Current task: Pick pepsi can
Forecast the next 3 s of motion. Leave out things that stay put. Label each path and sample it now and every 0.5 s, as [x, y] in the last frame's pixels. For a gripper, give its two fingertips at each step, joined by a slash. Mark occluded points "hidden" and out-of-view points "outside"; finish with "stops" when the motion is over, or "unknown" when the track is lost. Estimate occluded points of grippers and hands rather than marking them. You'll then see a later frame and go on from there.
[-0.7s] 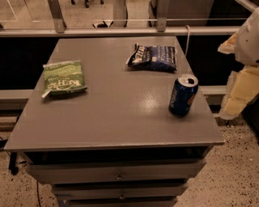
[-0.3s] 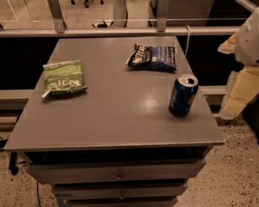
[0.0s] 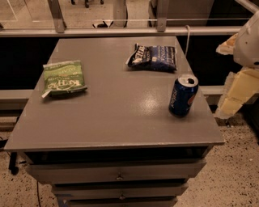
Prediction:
blue Pepsi can: [183, 95] [183, 95] [183, 95] [183, 95] [183, 95] [183, 87] [183, 77]
robot gripper: [221, 116]/[217, 50] [211, 114]/[212, 54] [200, 114]/[205, 60] [189, 114]/[197, 67] [179, 110]/[189, 72] [176, 96]/[184, 75] [176, 84]/[185, 64]

